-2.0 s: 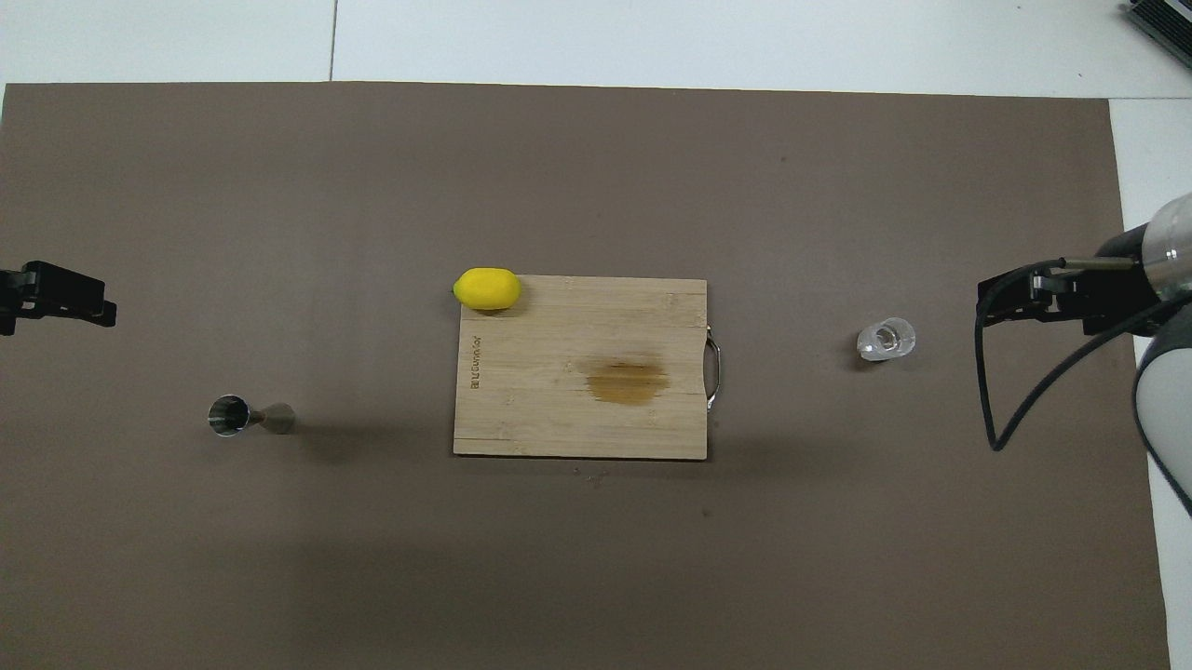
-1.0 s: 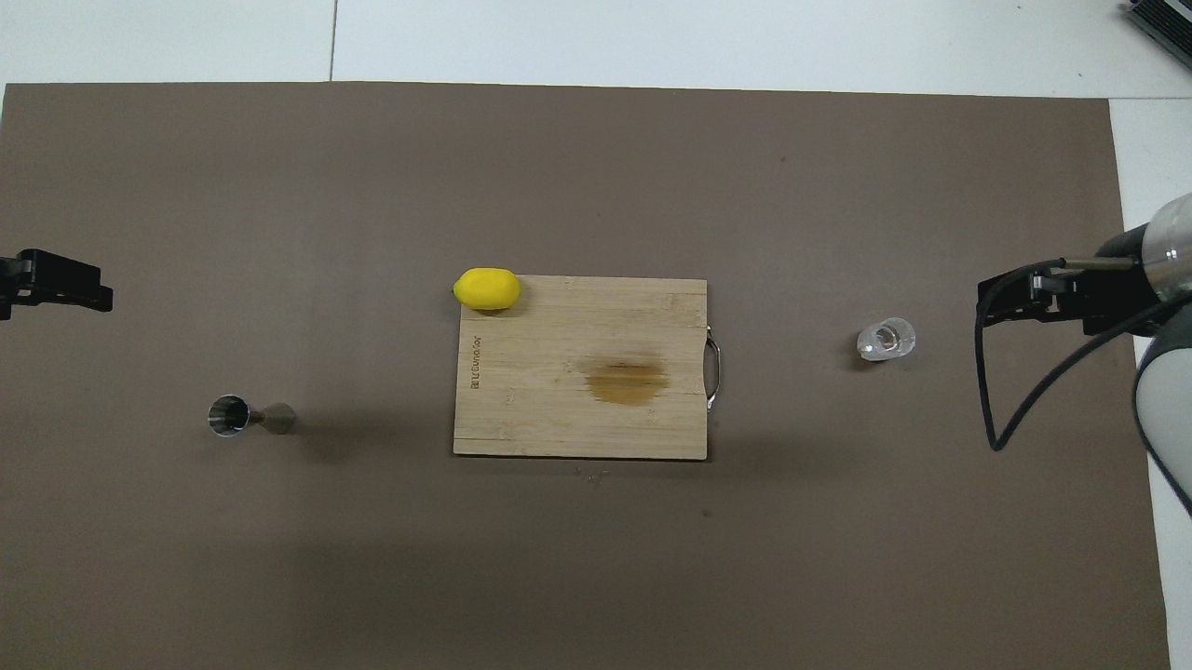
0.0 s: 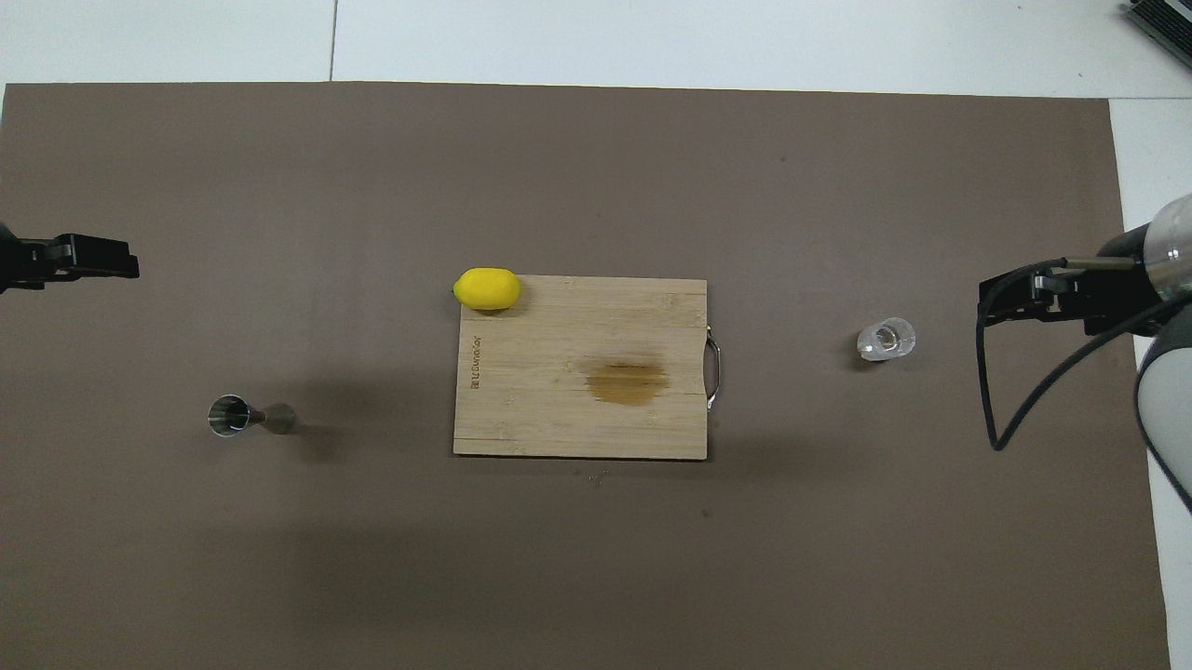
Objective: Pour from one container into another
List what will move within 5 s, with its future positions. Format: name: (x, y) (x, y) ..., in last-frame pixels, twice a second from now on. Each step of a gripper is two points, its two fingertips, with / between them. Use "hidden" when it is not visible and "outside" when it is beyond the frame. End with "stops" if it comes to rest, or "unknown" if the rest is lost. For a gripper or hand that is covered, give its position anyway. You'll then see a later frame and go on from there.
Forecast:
robot's left gripper: (127, 265)/(38, 277) (158, 281)/(70, 289) (231, 297)/(142, 293) (202, 304)/(122, 302) (97, 339)/(51, 322) (67, 380)/(62, 333) (104, 439)/(118, 375) (170, 459)/(176, 388) (198, 453)/(202, 380) (227, 457)/(234, 384) (236, 452)/(242, 389)

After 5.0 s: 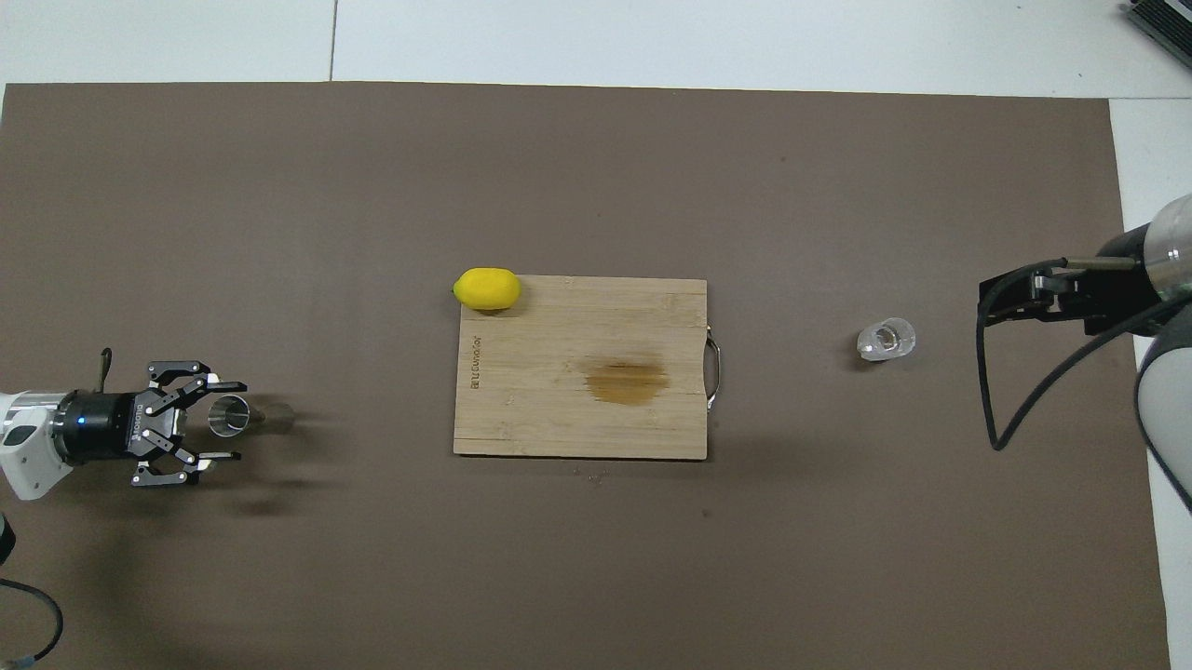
metal jigger: (248, 417) (248, 417) (246, 418) (251, 420) (285, 412) (378, 395) (503, 384) (612, 374) (617, 376) stops
robot's left gripper: (236, 452)/(242, 389) (233, 449)/(238, 392) (235, 439)/(239, 400) (234, 440)/(238, 401) (268, 430)/(276, 390) (388, 400)/(393, 361) (545, 376)/(541, 339) (634, 389)/(623, 351) (645, 401)/(632, 364) (640, 406)/(621, 355) (604, 399)/(579, 331)
robot's right gripper: (1087, 321)/(986, 314) (1087, 321)/(986, 314) (1087, 321)/(986, 314) (1087, 321)/(986, 314) (1087, 321)/(986, 314) (1087, 321)/(986, 314) (1087, 321)/(986, 314) (1087, 322)/(986, 314) (1092, 327)/(994, 309) (1060, 355)/(988, 297) (1020, 345)/(986, 268)

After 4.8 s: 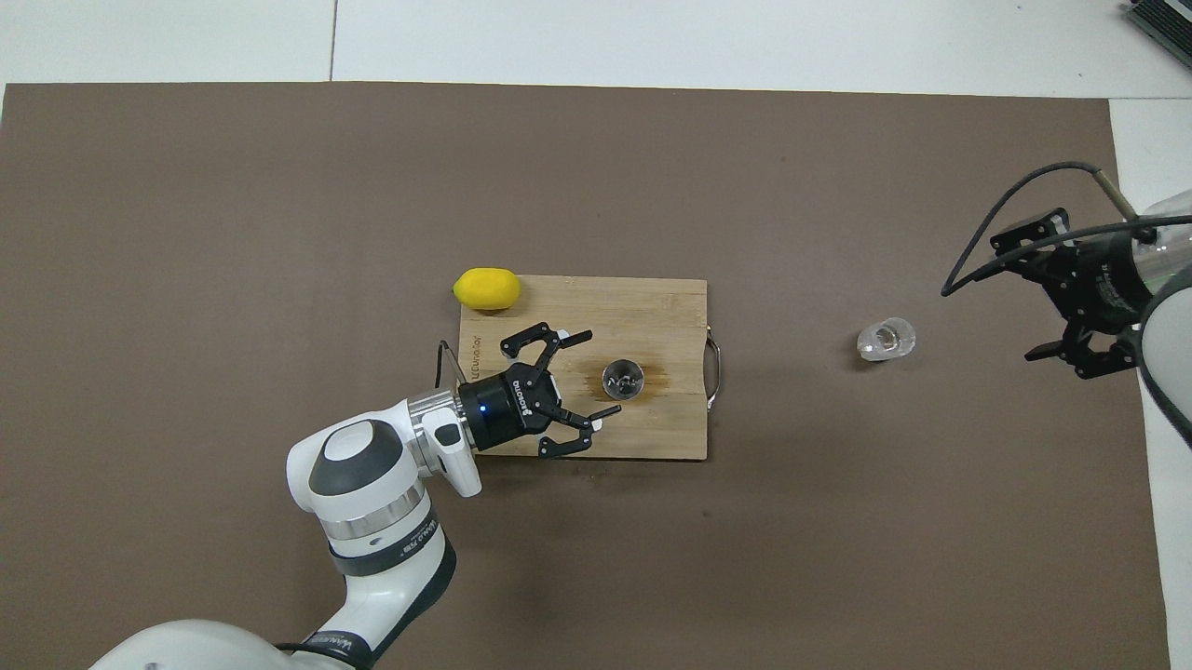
small clear glass: (887, 341) (887, 341) (887, 341) (887, 341) (887, 341) (887, 341) (886, 341) (876, 338) (837, 325) (778, 325) (730, 324)
robot's left gripper: (619, 401)/(591, 333) (553, 400)/(534, 330) (419, 418)/(414, 346) (265, 429)/(278, 355) (139, 408)/(158, 333) (57, 386)/(60, 313) (67, 368)/(33, 328) (86, 369)/(31, 357) (7, 348)/outside (60, 330)/outside (101, 332)/(6, 330)
robot's right gripper: (1033, 348)/(983, 277) (1006, 337)/(995, 261) (962, 363)/(962, 296) (926, 379)/(938, 318) (900, 377)/(917, 320) (871, 377)/(891, 322) (868, 370)/(886, 321) (866, 356)/(878, 325) (832, 341)/(841, 307) (765, 348)/(767, 311) (717, 351)/(718, 313)

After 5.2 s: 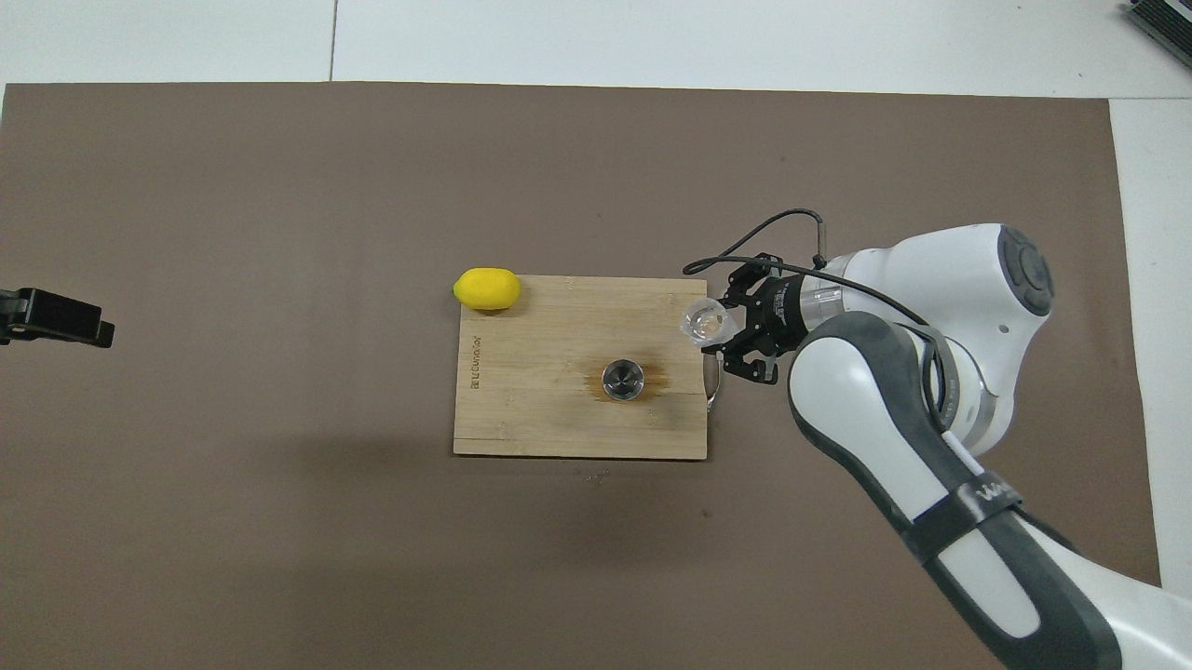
small clear glass: (704, 322) (677, 323) (655, 357) (650, 368) (647, 370) hidden (646, 365) (657, 354) (693, 330) (793, 293) (842, 307)
robot's left gripper: (95, 335)/outside (94, 336)/outside (94, 336)/outside (94, 336)/outside (96, 336)/(0, 335) (97, 336)/(1, 335) (97, 336)/(1, 335) (97, 335)/(0, 335) (97, 335)/(1, 336) (95, 331)/outside (126, 335)/(22, 343)
robot's right gripper: (698, 346)/(701, 308) (670, 361)/(667, 323) (673, 377)/(665, 338) (674, 378)/(665, 339) (676, 376)/(667, 336) (680, 365)/(670, 326) (671, 374)/(666, 334) (678, 370)/(677, 330) (709, 350)/(708, 311) (792, 320)/(794, 283) (845, 337)/(847, 301)

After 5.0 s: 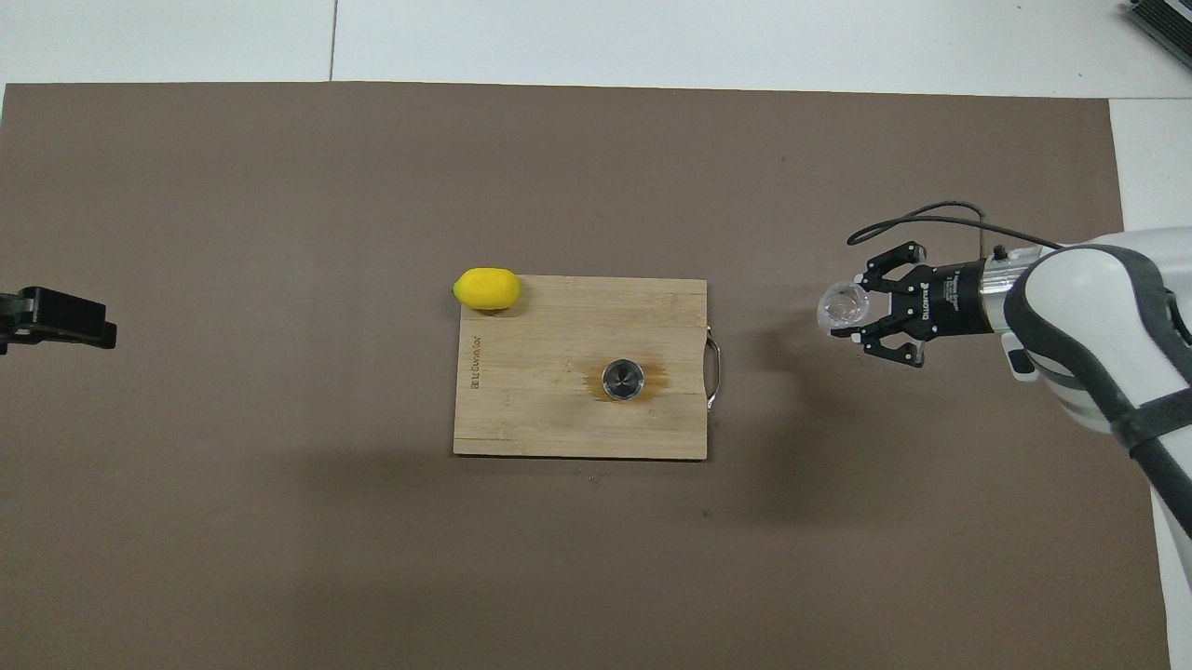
small clear glass: (844, 307) (844, 324) (854, 334) (864, 337) stops
robot's right gripper: (846, 337)/(848, 301) (835, 342)/(837, 308) (845, 354)/(847, 320) (874, 367)/(884, 309) (925, 377)/(925, 312) (980, 398)/(939, 347) (955, 396)/(895, 362) (976, 360)/(896, 342) (1014, 324)/(916, 315) (1079, 322)/(974, 306) (1076, 351)/(977, 331)

